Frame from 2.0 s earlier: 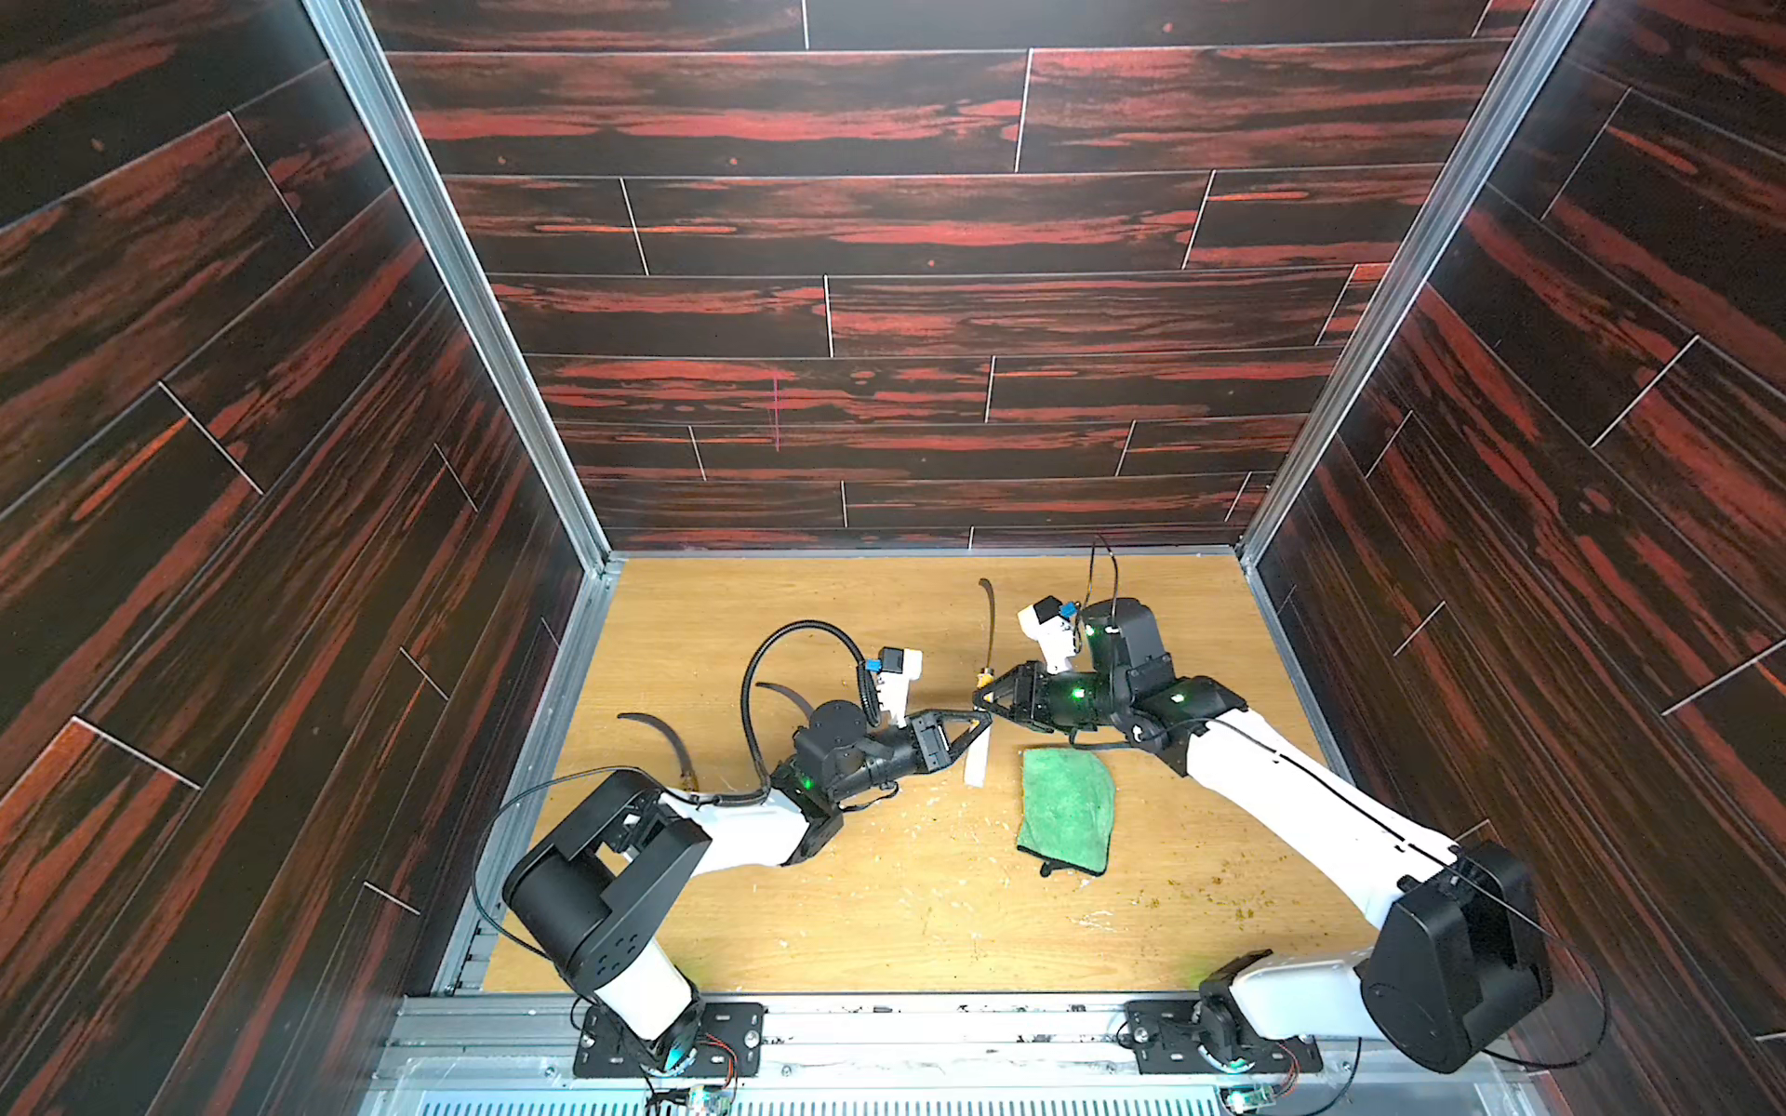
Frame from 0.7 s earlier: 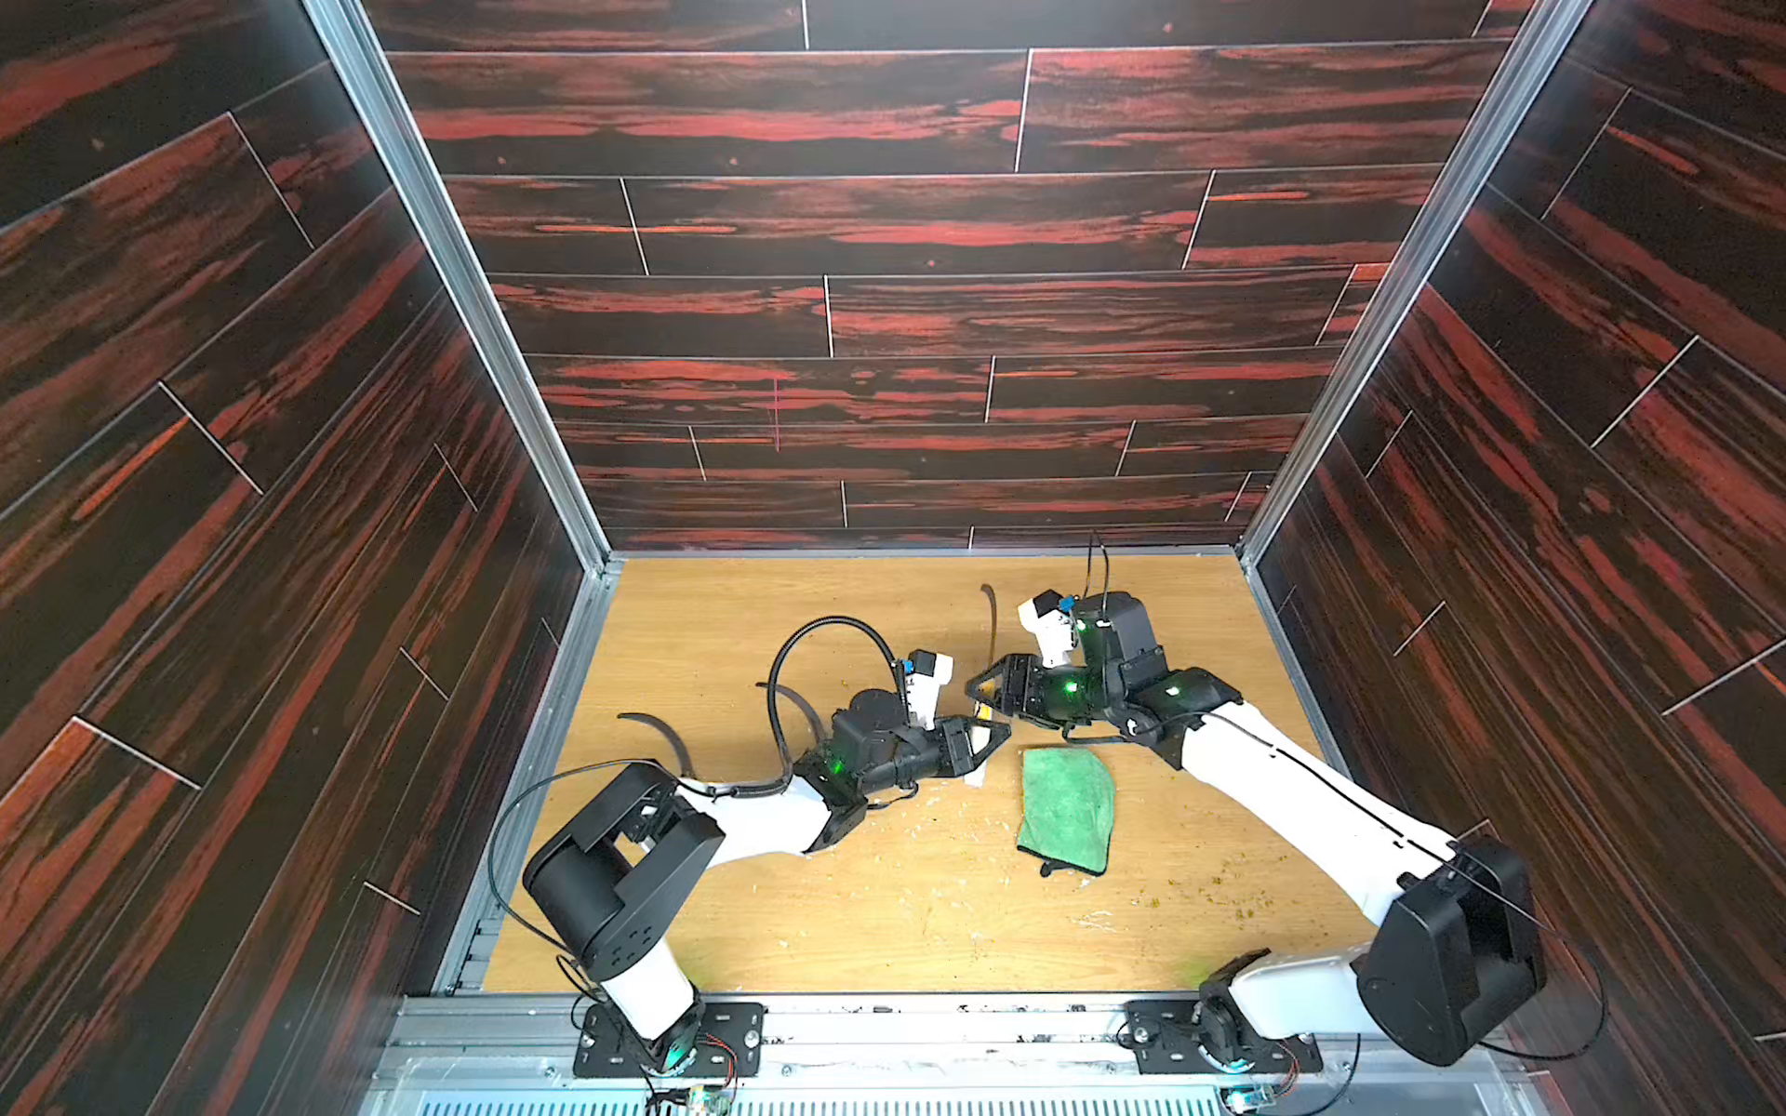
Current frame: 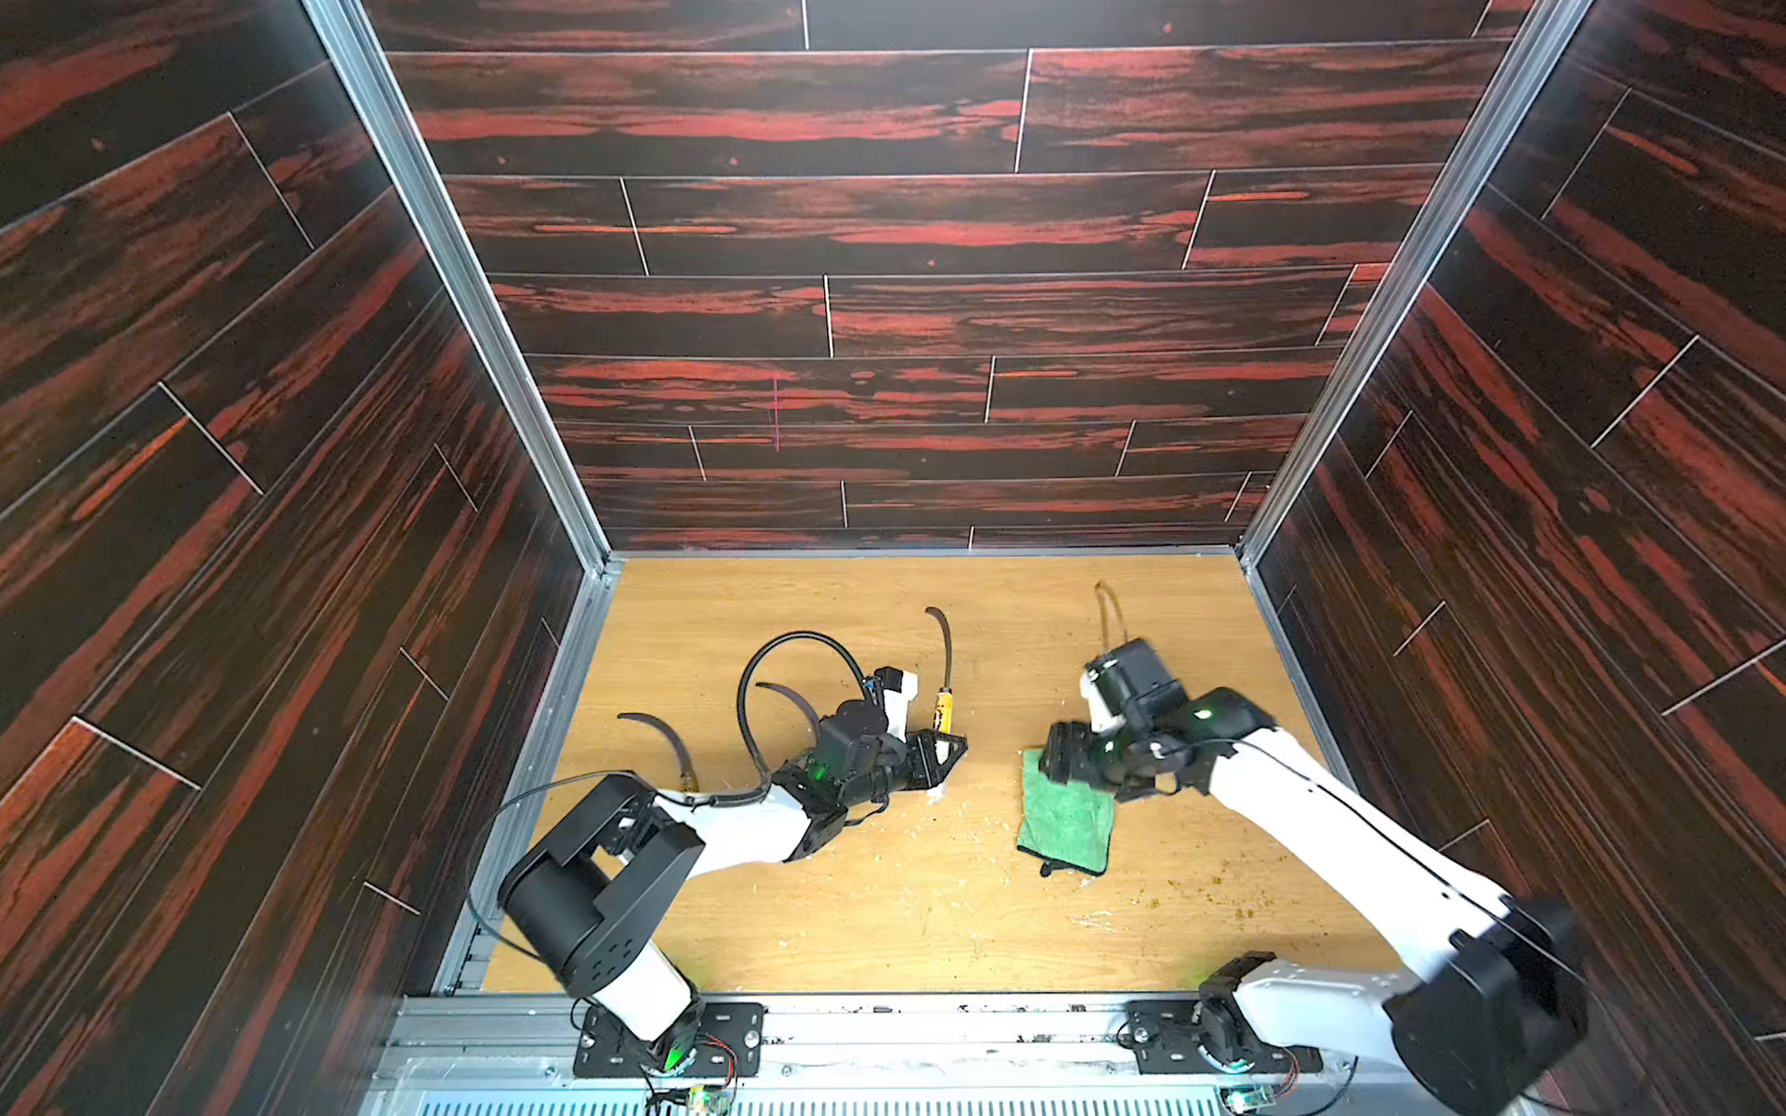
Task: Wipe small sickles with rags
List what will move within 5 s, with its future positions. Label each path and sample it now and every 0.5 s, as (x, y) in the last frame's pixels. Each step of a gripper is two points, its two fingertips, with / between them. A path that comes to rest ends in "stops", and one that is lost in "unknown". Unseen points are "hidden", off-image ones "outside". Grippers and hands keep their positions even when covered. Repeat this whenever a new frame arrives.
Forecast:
green rag: (1066, 809) (1069, 812) (1056, 762) (1035, 709) (1012, 704) (1005, 695) (1060, 671) (1068, 684) (1022, 714) (1013, 671) (1036, 626)
small sickle with pale handle: (943, 700) (935, 703) (944, 715) (960, 728) (969, 736) (980, 742) (999, 744) (1008, 743) (998, 735) (989, 727) (1004, 740)
left gripper: (966, 739)/(963, 753) (957, 745)/(954, 759) (963, 756)/(961, 770) (974, 770)/(971, 784) (975, 782)/(970, 796) (980, 794)/(971, 808) (993, 800)/(987, 814) (1001, 799)/(994, 813) (996, 786)/(988, 800) (989, 778)/(984, 792) (1003, 798)/(997, 812)
right gripper: (1046, 753)/(1058, 784) (1041, 798)/(1077, 817) (1041, 756)/(1060, 773) (1030, 709)/(1035, 723) (1005, 704)/(1011, 716) (996, 696)/(1002, 707) (1052, 672)/(1058, 684) (1059, 686)/(1064, 697) (1012, 716)/(1017, 727) (1005, 670)/(1010, 681) (1026, 625)/(1031, 636)

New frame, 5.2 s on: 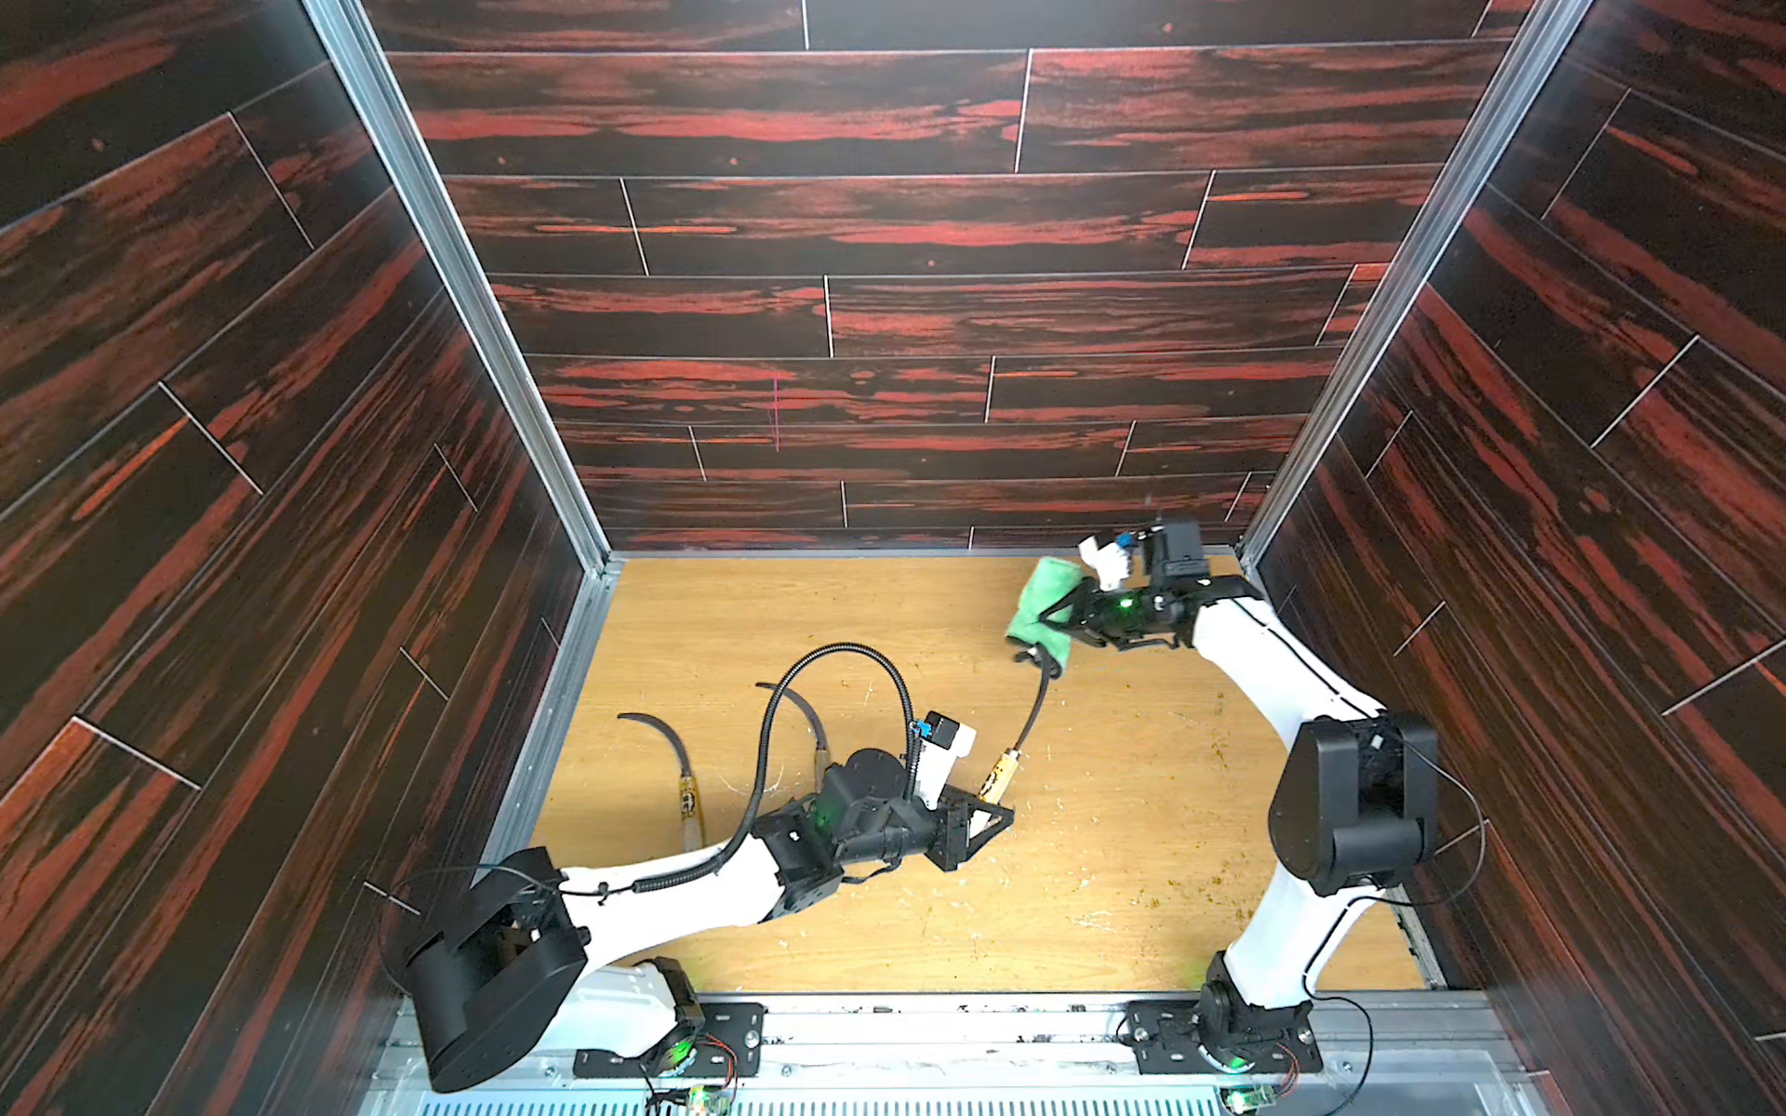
green rag: (1049, 614) (1083, 653) (1044, 681) (1025, 669) (1006, 656) (989, 642) (995, 642) (1017, 651) (1007, 675) (985, 692) (985, 692)
small sickle with pale handle: (1013, 751) (991, 709) (1007, 686) (999, 681) (988, 692) (974, 728) (960, 744) (947, 746) (941, 745) (957, 731) (966, 725)
left gripper: (1013, 809)/(1007, 823) (1013, 751)/(1010, 762) (1030, 731)/(1030, 742) (1026, 727)/(1026, 739) (1018, 741)/(1017, 752) (1002, 780)/(1000, 791) (988, 798)/(986, 809) (975, 803)/(972, 814) (968, 801)/(966, 815) (988, 787)/(985, 798) (999, 778)/(999, 790)
right gripper: (1038, 614)/(1044, 625) (1072, 653)/(1077, 664) (1030, 684)/(1032, 695) (1012, 677)/(1017, 688) (999, 666)/(1005, 677) (993, 649)/(999, 662) (1000, 647)/(1006, 661) (1016, 657)/(1021, 671) (1007, 684)/(1013, 697) (988, 703)/(994, 717) (985, 706)/(991, 720)

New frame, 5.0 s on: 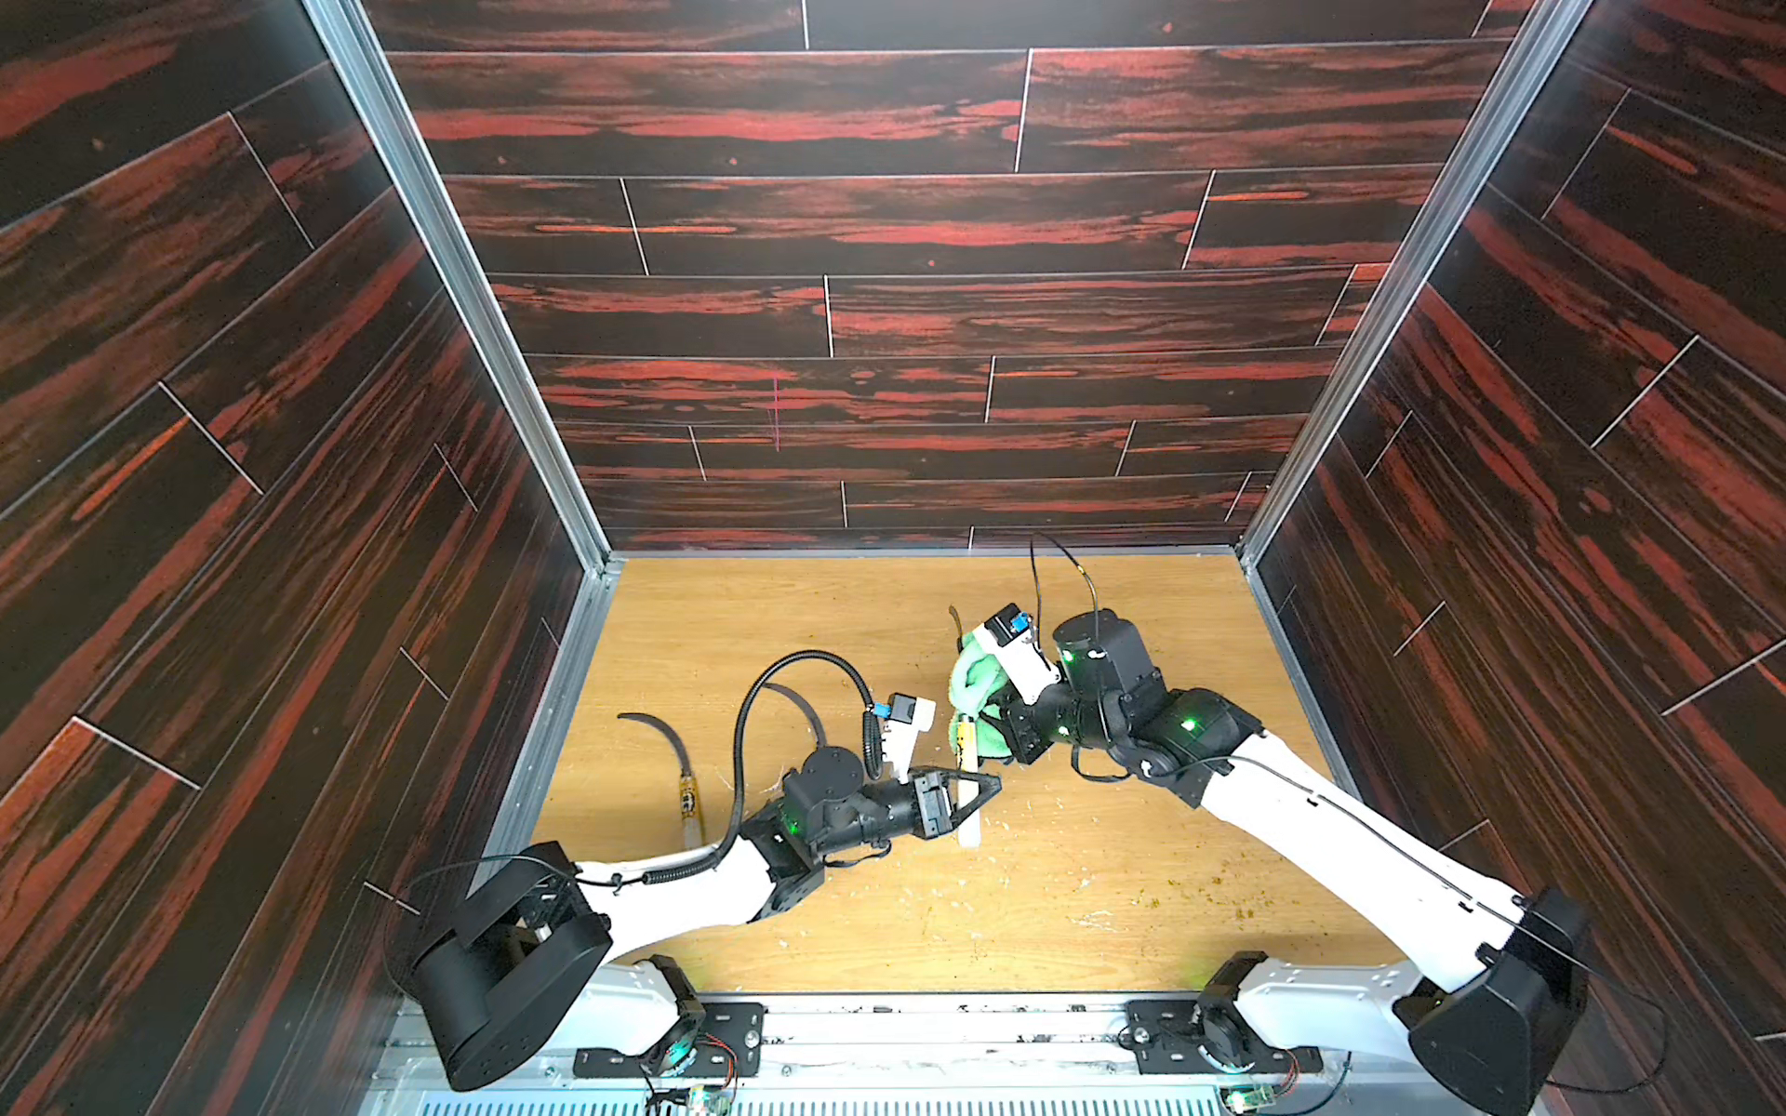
green rag: (985, 692) (977, 681) (971, 672) (977, 639) (1019, 580) (1035, 636) (1033, 673) (1016, 685) (1007, 692) (999, 670) (991, 647)
small sickle with pale handle: (966, 725) (966, 734) (968, 748) (985, 778) (1013, 812) (991, 775) (980, 734) (983, 717) (977, 706) (982, 719) (988, 732)
left gripper: (999, 778)/(999, 790) (1007, 795)/(1007, 806) (1007, 812)/(1007, 823) (1019, 845)/(1019, 857) (1027, 893)/(1024, 904) (1010, 853)/(1008, 864) (1011, 806)/(1010, 817) (1023, 786)/(1022, 797) (1019, 773)/(1016, 784) (1022, 787)/(1019, 798) (1026, 801)/(1023, 812)
right gripper: (985, 706)/(991, 720) (982, 697)/(988, 711) (979, 689)/(985, 703) (985, 653)/(991, 667) (1010, 591)/(1016, 605) (1027, 647)/(1032, 661) (1024, 684)/(1029, 698) (1006, 696)/(1012, 710) (1002, 703)/(1007, 717) (998, 683)/(1004, 697) (994, 662)/(1000, 676)

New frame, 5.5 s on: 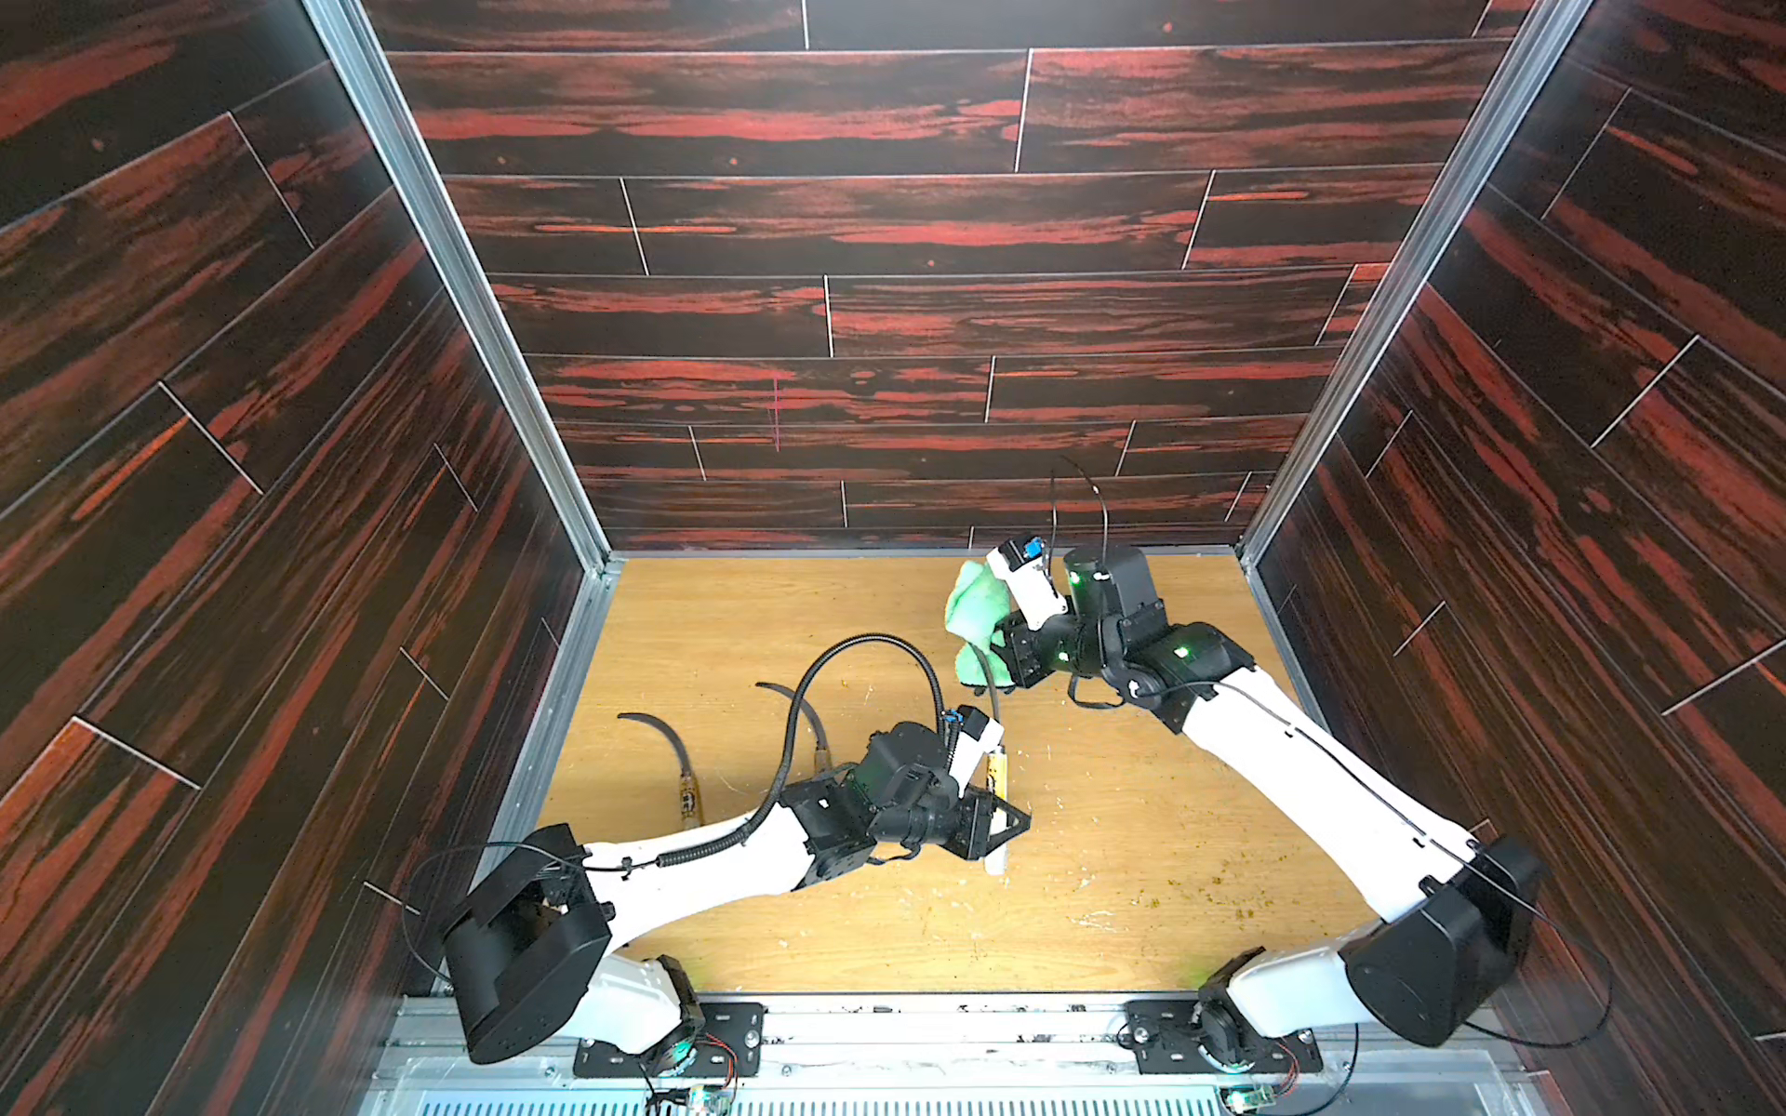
green rag: (982, 625) (985, 593) (1024, 569) (1087, 644) (1110, 702) (1104, 738) (1098, 754) (1095, 760) (1100, 769) stops
small sickle with pale handle: (994, 745) (1017, 779) (1019, 785) (988, 745) (980, 721) (979, 727) (981, 732) (984, 740) (991, 703) (995, 658) (991, 625)
left gripper: (1030, 815)/(1027, 826) (1037, 858)/(1033, 870) (1026, 868)/(1015, 876) (992, 826)/(969, 823) (985, 797)/(957, 791) (987, 797)/(962, 794) (989, 798)/(965, 795) (993, 798)/(970, 795) (1003, 749)/(980, 748) (1009, 696)/(987, 697) (1003, 662)/(983, 664)
right gripper: (991, 642)/(996, 656) (988, 608)/(994, 622) (1020, 579)/(1026, 593) (1079, 648)/(1085, 664) (1101, 700)/(1107, 717) (1095, 731)/(1103, 745) (1088, 746)/(1097, 759) (1081, 754)/(1092, 766) (1085, 765)/(1096, 776) stops

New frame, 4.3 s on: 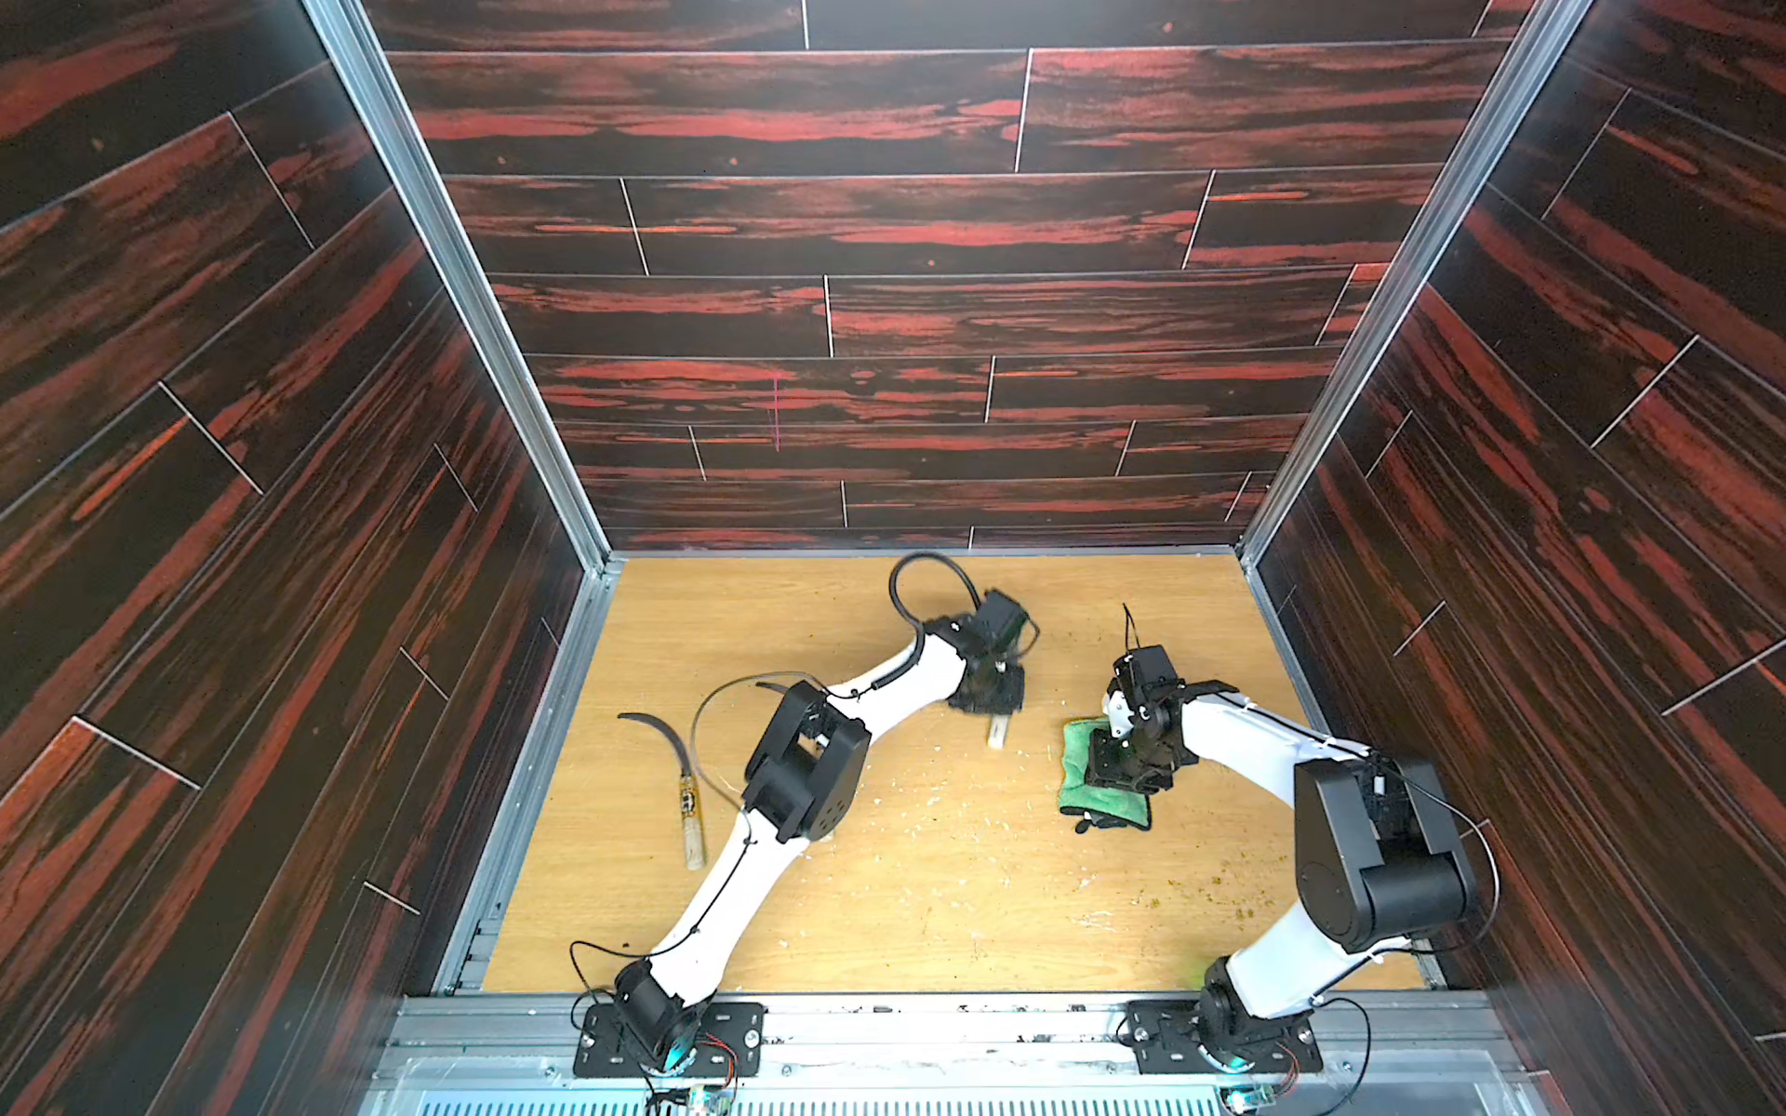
small sickle with pale handle: (996, 670) (992, 634) stops
small sickle with wooden handle: (809, 753) (809, 753) (809, 753) (809, 753) (809, 753) (809, 753) (809, 753) (809, 753) (807, 756) (863, 764) (928, 782)
left gripper: (1010, 709)/(988, 709) (1006, 671)/(986, 673) (989, 665)/(961, 668) (947, 688)/(908, 691) (877, 802)/(834, 807) (850, 840)/(806, 845) (846, 837)/(804, 843) (841, 836)/(805, 841) (835, 843)/(812, 845) (872, 861)/(850, 858) (915, 887)/(893, 878)

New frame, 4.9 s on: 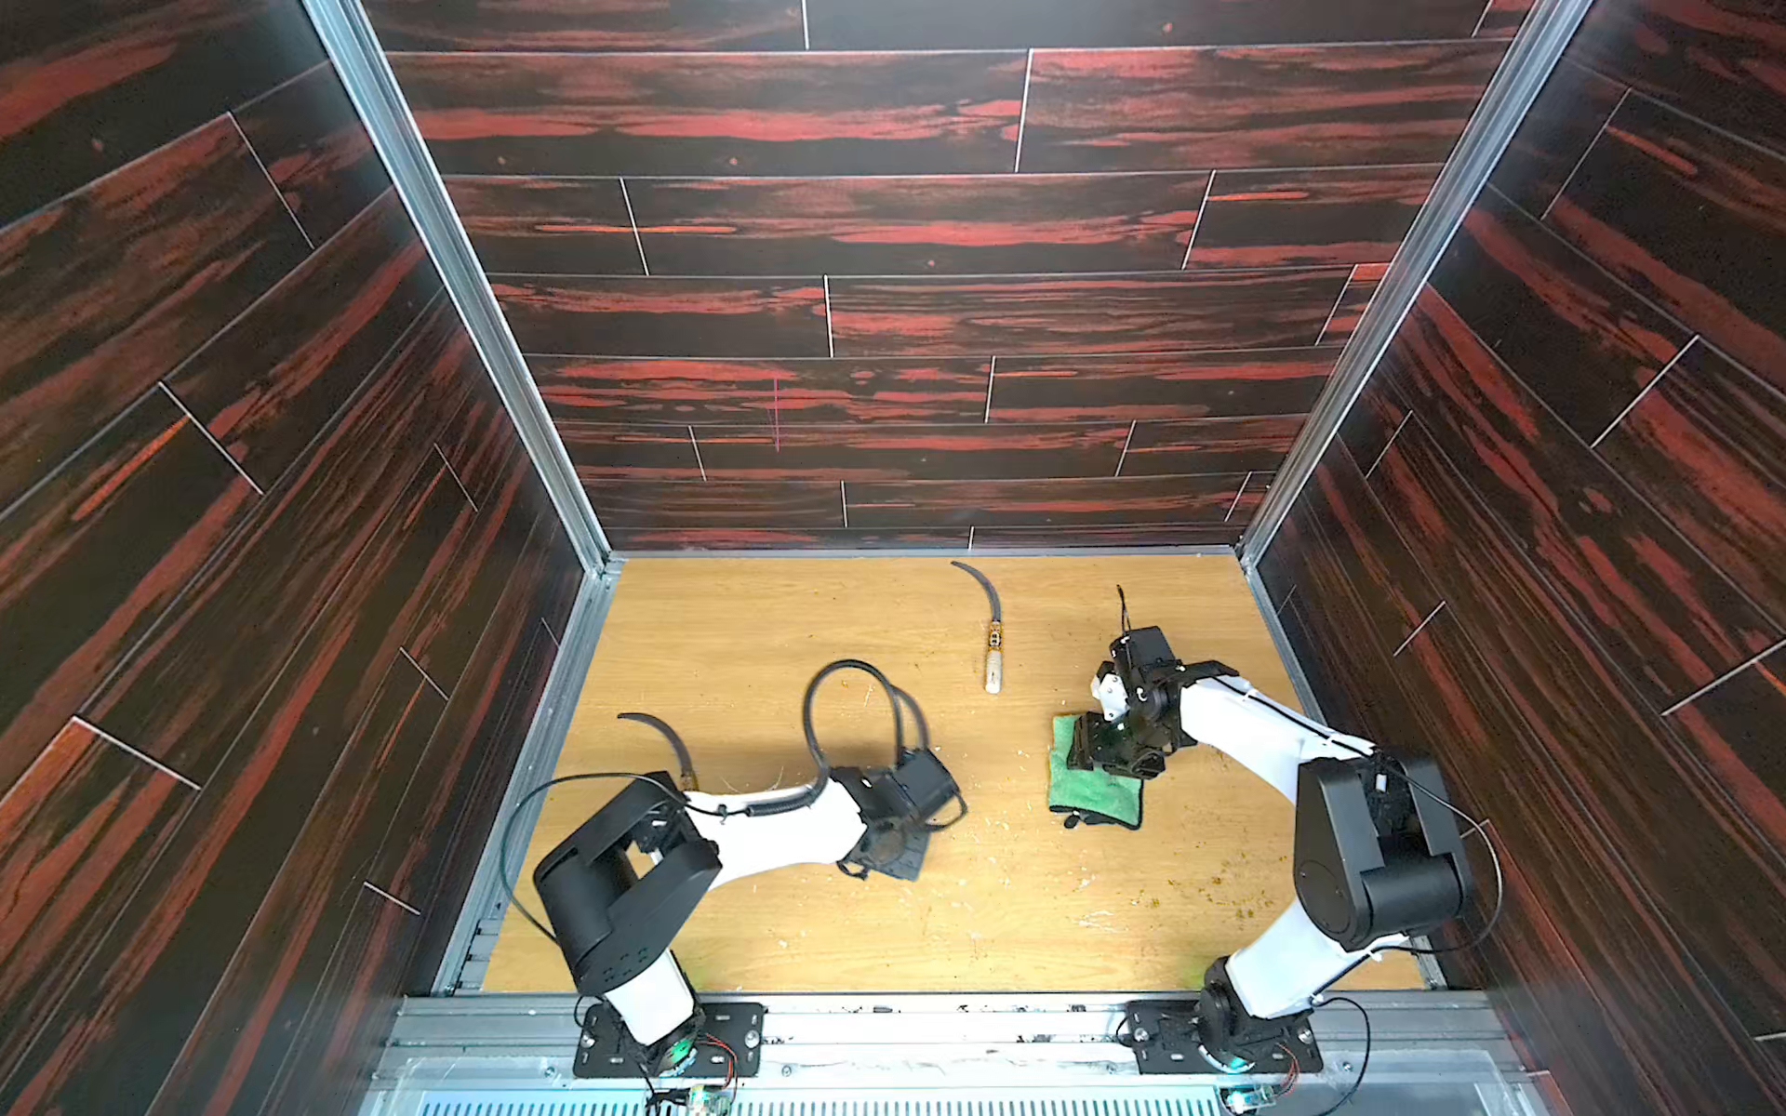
green rag: (1094, 770) (1088, 770) (1080, 764) (1019, 781) (1007, 787) (988, 793) (963, 807) (959, 807) (984, 790) (1002, 772) (999, 770)
small sickle with wooden handle: (907, 770) (985, 815) (994, 798) (985, 798) (978, 805) (972, 810) (964, 815) (960, 814) (963, 809) stops
left gripper: (901, 876)/(879, 868) (952, 918)/(932, 907) (957, 910)/(938, 898) (949, 910)/(929, 898) stops
right gripper: (1072, 759)/(1086, 770) (1080, 764)/(1091, 776) (1074, 764)/(1086, 776) (1013, 778)/(1024, 790) (999, 785)/(1010, 796) (983, 790)/(995, 801) (964, 801)/(975, 812) (961, 799)/(972, 810) (983, 783)/(995, 794) (1000, 764)/(1010, 776) (996, 764)/(1005, 776)

